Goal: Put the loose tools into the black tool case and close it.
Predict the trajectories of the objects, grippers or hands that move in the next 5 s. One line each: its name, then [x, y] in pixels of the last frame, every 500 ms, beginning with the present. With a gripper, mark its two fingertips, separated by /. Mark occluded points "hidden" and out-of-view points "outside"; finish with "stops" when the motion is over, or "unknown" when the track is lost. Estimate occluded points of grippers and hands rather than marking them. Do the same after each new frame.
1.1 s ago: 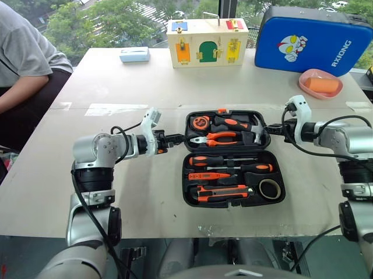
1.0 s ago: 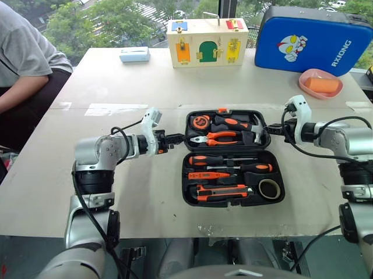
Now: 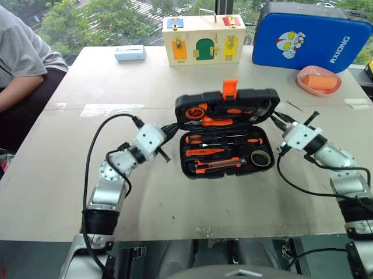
black tool case: [226, 133] [229, 147] [232, 155] [237, 158] [241, 160] [240, 160] [240, 160] [238, 160] [235, 159] [237, 161] [241, 162]
left gripper: [179, 123]/[180, 126] [169, 127]/[173, 131] [159, 124]/[165, 130] [191, 151]/[192, 153] [211, 167]/[211, 169] [222, 160]/[222, 163] [232, 154]/[233, 157] [236, 152]/[237, 154] [234, 152]/[234, 154] [236, 152]/[236, 154] [239, 151]/[240, 154]
right gripper: [273, 111]/[270, 116] [269, 153]/[267, 157] [265, 195]/[265, 200] [265, 168]/[266, 173] [270, 147]/[270, 151] [271, 155]/[270, 159] [271, 163]/[270, 166] [270, 164]/[269, 168] [267, 160]/[266, 165] [263, 150]/[262, 155] [258, 139]/[256, 143]

